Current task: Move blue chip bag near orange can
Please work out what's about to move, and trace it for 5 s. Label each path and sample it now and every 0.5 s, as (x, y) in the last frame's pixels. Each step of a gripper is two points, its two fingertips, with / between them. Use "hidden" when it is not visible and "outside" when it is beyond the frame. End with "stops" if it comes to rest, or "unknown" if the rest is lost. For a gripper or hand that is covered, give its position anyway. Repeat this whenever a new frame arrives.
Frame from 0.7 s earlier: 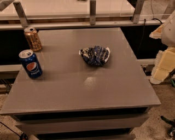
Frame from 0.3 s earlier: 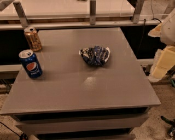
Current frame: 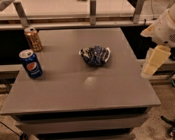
blue chip bag: (95, 56) (95, 56) (95, 56) (95, 56) (95, 56) (95, 56) (94, 56) (94, 57) (93, 55) (91, 50) (86, 42)
white robot gripper with yellow fingers: (144, 76)/(141, 34) (129, 72)/(127, 35) (119, 68)/(118, 35) (113, 66)/(112, 35) (110, 65)/(107, 36) (105, 64)/(101, 38) (101, 62)/(98, 46) (100, 60)/(98, 50) (98, 57)/(97, 50) (96, 51)/(96, 46) (90, 43)/(91, 38)

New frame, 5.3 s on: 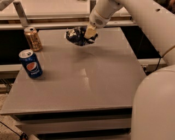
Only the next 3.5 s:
blue chip bag: (81, 36) (74, 34) (69, 33) (62, 34) (57, 37) (57, 39) (57, 42) (57, 43)
white robot gripper with yellow fingers: (86, 38)/(86, 33) (79, 35)/(80, 30) (74, 34)/(74, 29) (67, 36)/(67, 30) (62, 38)/(63, 33) (61, 40)/(62, 34) (61, 43)/(61, 36) (60, 45)/(61, 37)

